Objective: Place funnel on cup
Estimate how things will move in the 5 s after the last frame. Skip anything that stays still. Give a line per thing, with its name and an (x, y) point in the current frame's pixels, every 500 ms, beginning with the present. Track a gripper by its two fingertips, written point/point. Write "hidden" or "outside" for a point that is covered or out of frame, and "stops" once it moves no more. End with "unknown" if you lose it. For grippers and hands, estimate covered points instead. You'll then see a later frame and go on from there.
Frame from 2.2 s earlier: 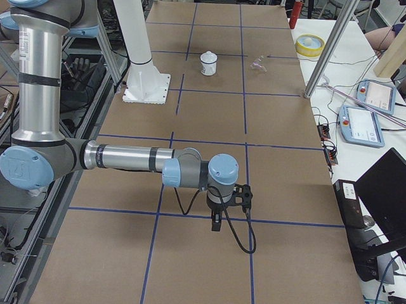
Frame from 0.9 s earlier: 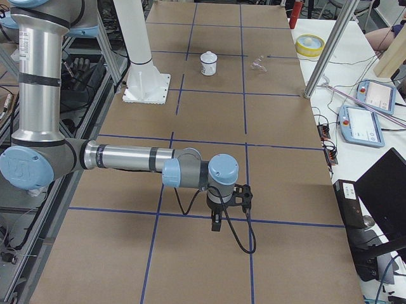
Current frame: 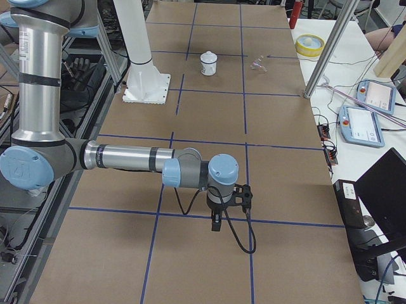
white lid with knob: (209, 57) (209, 57) (209, 57) (209, 57) (209, 57) (209, 57) (209, 57) (209, 57) (210, 54) (211, 48) (211, 45)
robot's left gripper: outside (227, 2)/(229, 7) (221, 17)/(226, 20) (217, 34)/(224, 40) (211, 46)/(218, 52) (206, 51)/(213, 57) (205, 52)/(211, 59) (204, 54)/(209, 59) (205, 55)/(208, 58) (207, 49)/(209, 51) (208, 37)/(211, 39)

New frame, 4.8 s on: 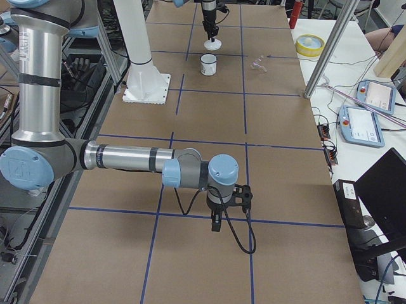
white lid with knob: (213, 44) (208, 46) (204, 48) (201, 51) (201, 54) (200, 58) stops
robot's left gripper: (209, 42)/(211, 44) (206, 35)/(209, 37) (199, 43)/(201, 45) (197, 53)/(199, 55) (197, 55)/(199, 58) (199, 46)/(204, 52) (208, 37)/(214, 41) (225, 40)/(234, 41) (238, 51)/(248, 48) (248, 55)/(258, 51) (254, 56)/(263, 52)

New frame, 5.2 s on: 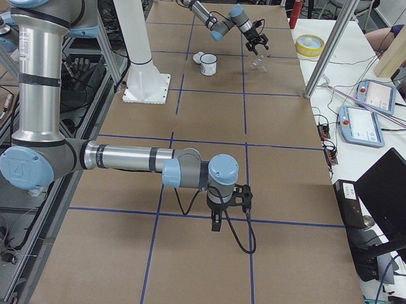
clear funnel: (258, 64) (258, 64) (258, 64) (259, 64) (260, 60) (260, 52) (243, 46) (227, 44) (214, 45) (209, 50) (208, 53)
robot's left gripper: (256, 57)/(266, 52) (258, 58)/(267, 53) (259, 60)/(266, 56) (261, 60)/(265, 58) (266, 54)/(266, 54) (264, 49)/(265, 49) (249, 45)/(249, 45) (234, 41)/(235, 41) (221, 48)/(222, 48) (214, 53)/(214, 53) (215, 55)/(215, 56)

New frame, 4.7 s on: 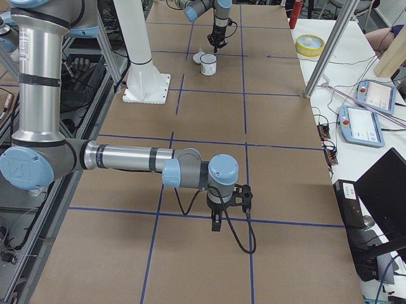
robot's left gripper: (214, 54)/(214, 54) (215, 56)/(216, 56) (215, 58)/(216, 58) (214, 60)/(215, 60) (214, 60)/(215, 61) (212, 59)/(217, 62) (220, 42)/(230, 49) (234, 20)/(240, 27) (233, 4)/(235, 10) outside outside

